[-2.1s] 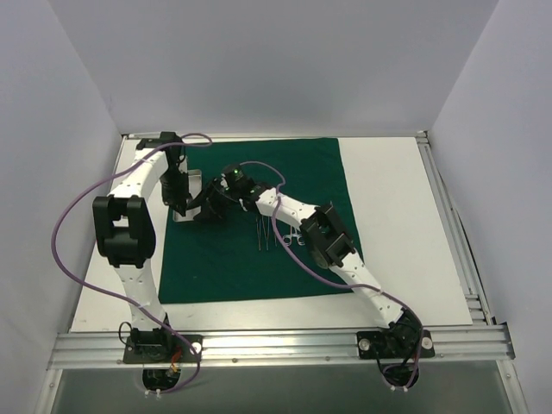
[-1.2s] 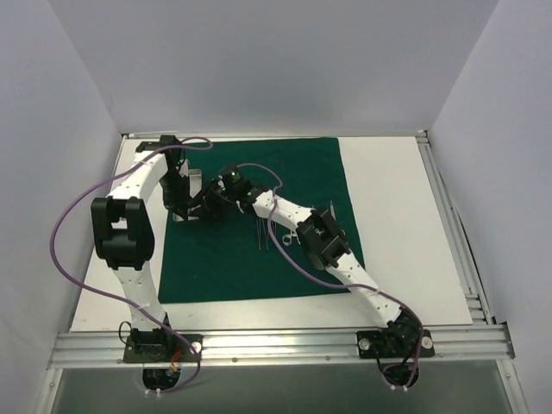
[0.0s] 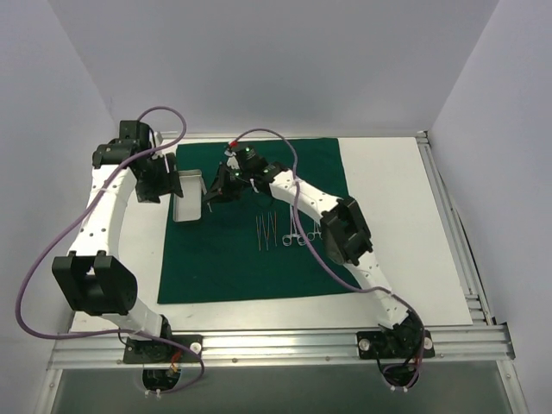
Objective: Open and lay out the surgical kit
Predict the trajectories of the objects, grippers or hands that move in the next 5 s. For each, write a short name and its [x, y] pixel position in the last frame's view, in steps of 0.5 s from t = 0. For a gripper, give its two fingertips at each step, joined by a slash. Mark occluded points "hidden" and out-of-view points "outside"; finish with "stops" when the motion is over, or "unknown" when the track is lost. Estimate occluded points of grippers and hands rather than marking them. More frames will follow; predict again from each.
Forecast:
steel scalpel handle: [206, 195] [240, 214] [239, 221] [243, 228] [243, 231] stops
robot's left gripper: [160, 201]/[183, 195] [170, 208]/[191, 200] [175, 211]/[195, 203] [177, 214]/[197, 206] [179, 215]/[198, 207] [179, 216]/[199, 208] [178, 216]/[199, 208] [182, 198]/[190, 196] [190, 197]/[197, 195] [192, 202]/[204, 199] [190, 203]/[202, 201]
robot's right gripper: [203, 202]/[203, 202] [239, 222]/[239, 222] [238, 227]/[238, 227] [241, 235]/[242, 235] [242, 237]/[243, 238] [239, 236]/[244, 237] [246, 221]/[252, 221] [279, 165]/[285, 166] [320, 159]/[326, 161] [322, 162]/[328, 164] [322, 164]/[328, 166]

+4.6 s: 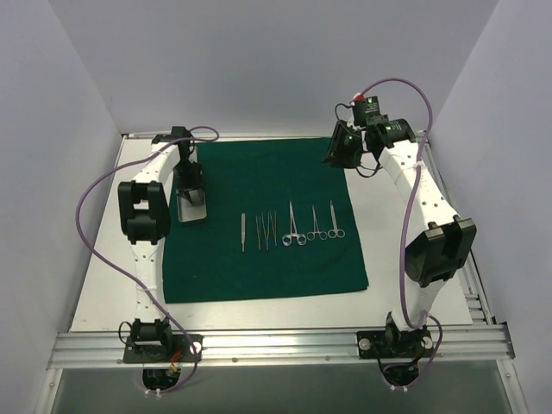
robot's left gripper: [191, 202]/[203, 200] [189, 202]/[201, 199] [171, 186]/[190, 183] [176, 201]/[188, 198] [180, 201]/[180, 201] [181, 201]/[181, 201] [174, 202]/[178, 202] [164, 194]/[176, 192] [190, 185]/[198, 184] [192, 198]/[197, 197] [194, 206]/[199, 205]
robot's right gripper: [323, 162]/[329, 165] [322, 164]/[327, 167] [320, 165]/[325, 167] [325, 167]/[331, 169] [325, 167]/[331, 170] [325, 168]/[330, 170] [324, 168]/[330, 171] [324, 168]/[329, 171] [323, 169]/[329, 171] [327, 173]/[332, 175] [327, 173]/[332, 176]

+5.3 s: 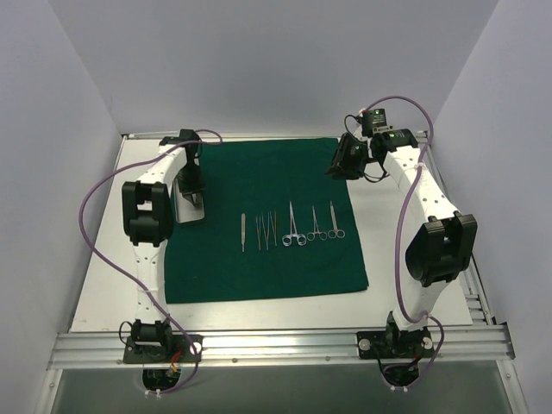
steel scalpel handle: [196, 193] [196, 193] [196, 193] [192, 190] hidden hidden hidden hidden hidden hidden [233, 232]
robot's left gripper: [194, 204]/[199, 203] [197, 205]/[197, 205] [196, 205]/[196, 205] [193, 201]/[193, 201] [189, 194]/[189, 194] [208, 205]/[208, 205] [231, 241]/[231, 241] [235, 241]/[235, 241] [234, 245]/[234, 245] [234, 247]/[234, 247] [228, 247]/[241, 245]
robot's right gripper: [327, 173]/[332, 176] [327, 173]/[332, 176] [326, 172]/[331, 174] [324, 172]/[329, 175] [321, 171]/[326, 174] [322, 183]/[327, 186] [324, 187]/[329, 189] [324, 190]/[329, 193] [323, 193]/[328, 195] stops

